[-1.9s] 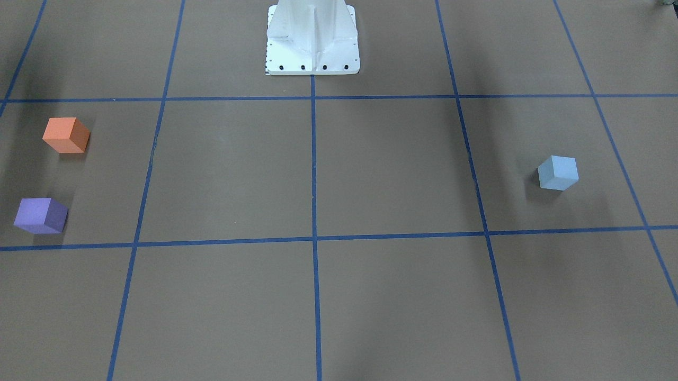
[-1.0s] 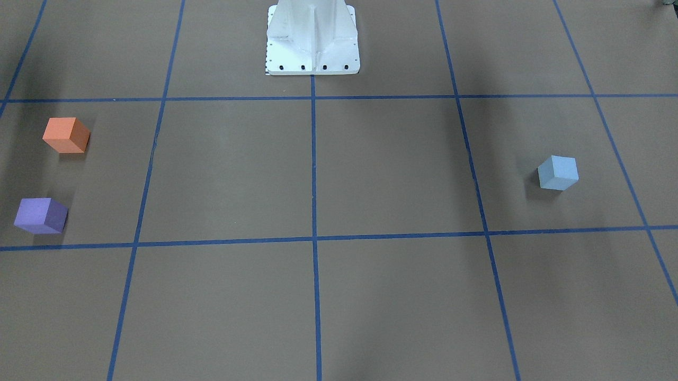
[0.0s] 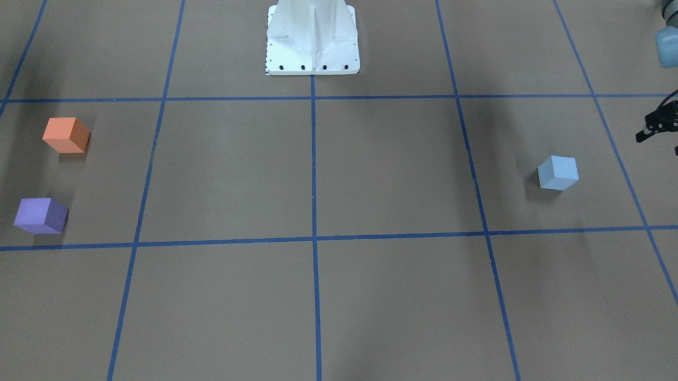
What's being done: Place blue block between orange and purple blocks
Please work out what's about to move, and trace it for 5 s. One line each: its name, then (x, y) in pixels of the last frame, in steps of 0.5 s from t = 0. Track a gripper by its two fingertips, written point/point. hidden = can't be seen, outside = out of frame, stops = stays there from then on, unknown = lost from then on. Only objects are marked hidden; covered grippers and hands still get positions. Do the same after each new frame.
light blue block: (557, 173) (557, 173) (557, 173) (557, 173) (549, 179) (499, 177) (426, 170) (353, 163) (321, 163) (314, 167) (311, 168)
robot's left gripper: (675, 152)/(639, 140) (608, 165)/(574, 156) (583, 169)/(548, 162) (573, 173)/(539, 167) (557, 178)/(536, 175) (514, 189)/(494, 187) (423, 180)/(403, 180) (351, 162)/(330, 163) (320, 161)/(299, 163) (329, 164)/(297, 167) (358, 152)/(319, 156)

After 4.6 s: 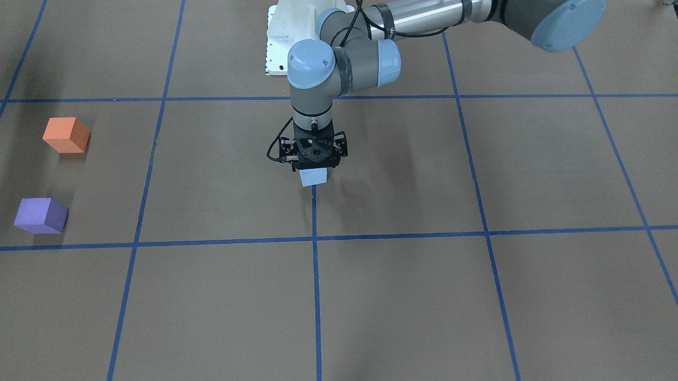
light blue block: (311, 168) (311, 168) (311, 168) (311, 168) (311, 168) (311, 168) (311, 168) (311, 168) (311, 168) (298, 169) (274, 171)
robot's left gripper: (332, 164)/(296, 167) (380, 141)/(339, 146) (469, 127)/(424, 127) (587, 135)/(538, 127) outside/(674, 113) outside stops
robot's right gripper: outside outside outside (80, 140)/(40, 156) (192, 145)/(150, 155) (274, 137)/(232, 144) (320, 150)/(280, 155) (331, 159)/(293, 164) (330, 166)/(294, 171) (323, 168)/(292, 173) (320, 169)/(298, 173)

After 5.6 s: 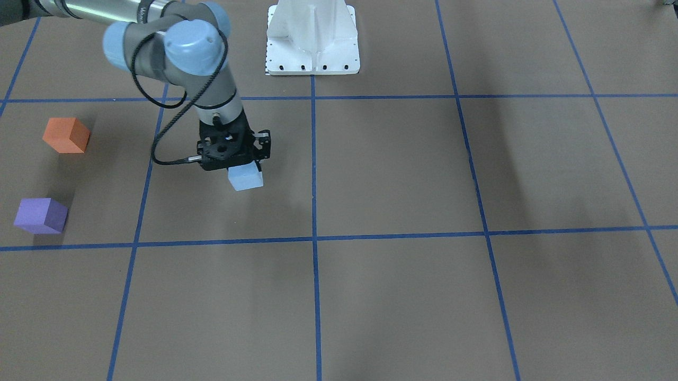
light blue block: (245, 173) (170, 168) (95, 164) (42, 162) (47, 167) (52, 171) stops
robot's right gripper: (261, 170)/(237, 175) (146, 163)/(119, 167) (66, 153)/(39, 156) (56, 166)/(32, 167) (63, 173)/(39, 174) (70, 176)/(46, 176) (73, 169)/(34, 171) (29, 157)/outside outside outside outside

